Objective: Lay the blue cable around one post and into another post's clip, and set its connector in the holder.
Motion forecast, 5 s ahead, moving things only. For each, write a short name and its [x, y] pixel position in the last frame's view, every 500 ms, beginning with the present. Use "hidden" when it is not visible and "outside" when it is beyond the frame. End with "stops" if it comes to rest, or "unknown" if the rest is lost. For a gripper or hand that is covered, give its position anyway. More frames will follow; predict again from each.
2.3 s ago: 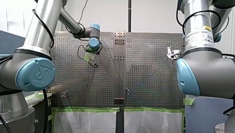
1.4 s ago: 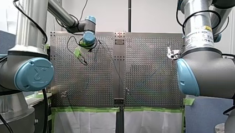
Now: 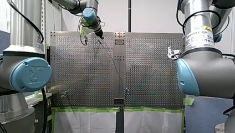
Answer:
robot's left gripper: [101, 35] [101, 35] [101, 35] [101, 35] [101, 35] [98, 34] [97, 34] [97, 34] [97, 37] [99, 41] [104, 48]

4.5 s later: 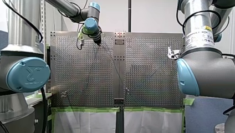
robot's left gripper: [99, 41] [104, 48] [105, 55] [103, 62] [100, 77] [102, 72] [101, 67] [101, 65] stops
robot's right gripper: [174, 56] [174, 56] [174, 56] [173, 56] [173, 56] [173, 56] [173, 56] [172, 56] [171, 56] [170, 56] [168, 58]

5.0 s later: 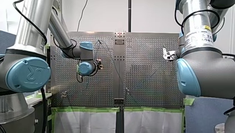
robot's left gripper: [100, 65] [100, 65] [99, 65] [99, 66] [96, 72] [95, 73] [95, 75] [94, 76] [92, 76] stops
robot's right gripper: [168, 58] [169, 57] [168, 57] [160, 52] [151, 58] [143, 65] [134, 68] [126, 69] [125, 70] [127, 74] [125, 79]

